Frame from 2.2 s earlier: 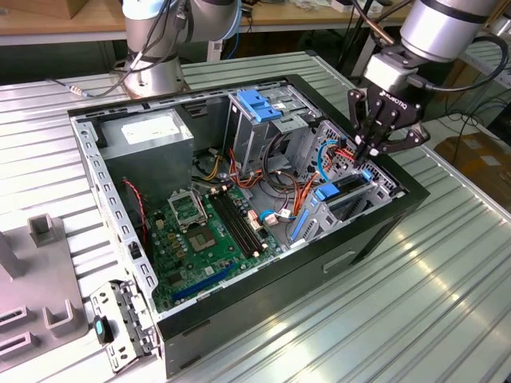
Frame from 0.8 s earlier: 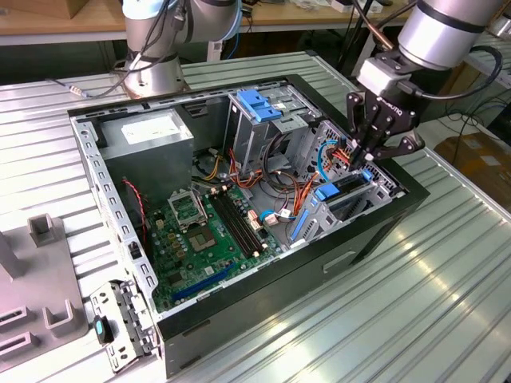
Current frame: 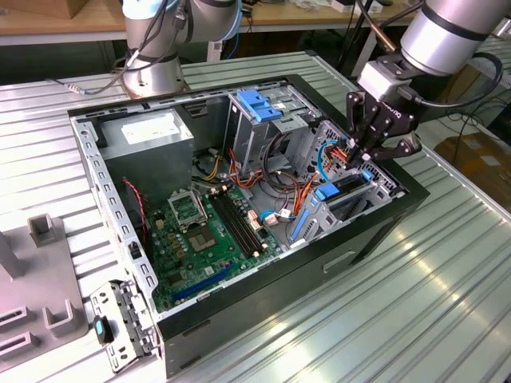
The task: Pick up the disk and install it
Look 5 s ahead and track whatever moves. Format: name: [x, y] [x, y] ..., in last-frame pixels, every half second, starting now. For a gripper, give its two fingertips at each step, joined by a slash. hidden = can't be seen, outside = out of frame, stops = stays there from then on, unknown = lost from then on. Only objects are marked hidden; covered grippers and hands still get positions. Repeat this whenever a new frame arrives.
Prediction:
gripper: [354, 158]/[356, 161] [354, 161]/[357, 164] [357, 165]/[360, 168] stops

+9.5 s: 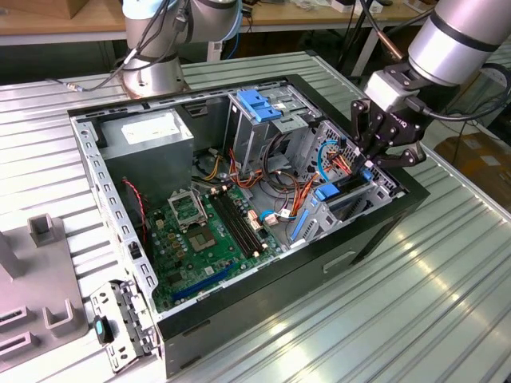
gripper: [359, 167]/[359, 168] [359, 167]/[359, 167] [359, 167]/[359, 167] [359, 167]/[359, 167] [359, 163]/[360, 164] [355, 162]/[355, 163] [359, 152]/[359, 152] [345, 132]/[345, 132] [343, 132]/[346, 136] [340, 133]/[346, 139] [340, 135]/[346, 142]

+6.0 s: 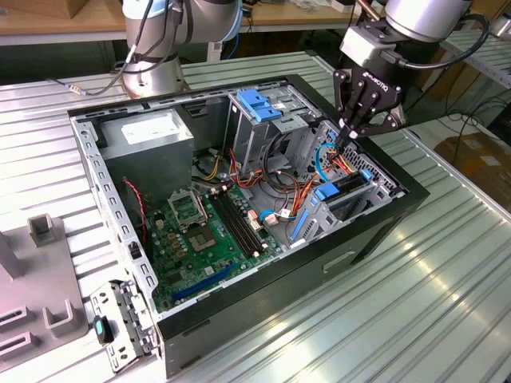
blue SATA cable connector: [339, 148] [340, 150] [341, 151] [342, 153] [342, 154] [342, 155] [342, 155] [342, 159] [343, 164] [344, 168] [344, 170]
gripper: [344, 142]/[344, 142] [342, 142]/[345, 146] [345, 147]/[345, 148] [343, 148]/[350, 154] [346, 151]/[348, 154] [346, 152]/[348, 155] [345, 153]/[348, 155] [348, 159]/[350, 162] [348, 163]/[351, 166] [347, 166]/[350, 169] [348, 167]/[351, 170]

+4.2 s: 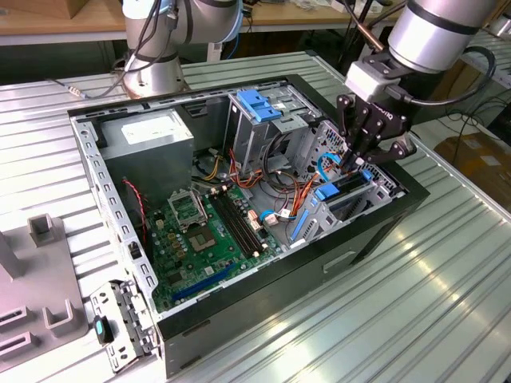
blue SATA cable connector: [343, 166] [344, 169] [344, 171] [346, 173] [346, 174] [345, 174] [345, 175] stops
gripper: [347, 165]/[350, 167] [347, 167]/[350, 169] [349, 169]/[352, 172] [351, 171]/[354, 174] [351, 171]/[354, 174] [349, 170]/[352, 172] [349, 170]/[352, 173] [348, 171]/[351, 174] [347, 172]/[350, 175] stops

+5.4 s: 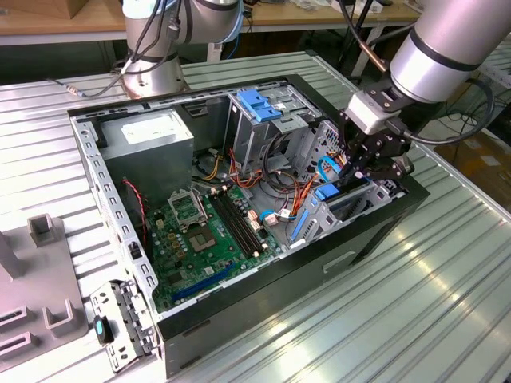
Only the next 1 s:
gripper: [346, 175]/[349, 178] [349, 166]/[355, 172] [352, 167]/[354, 169]

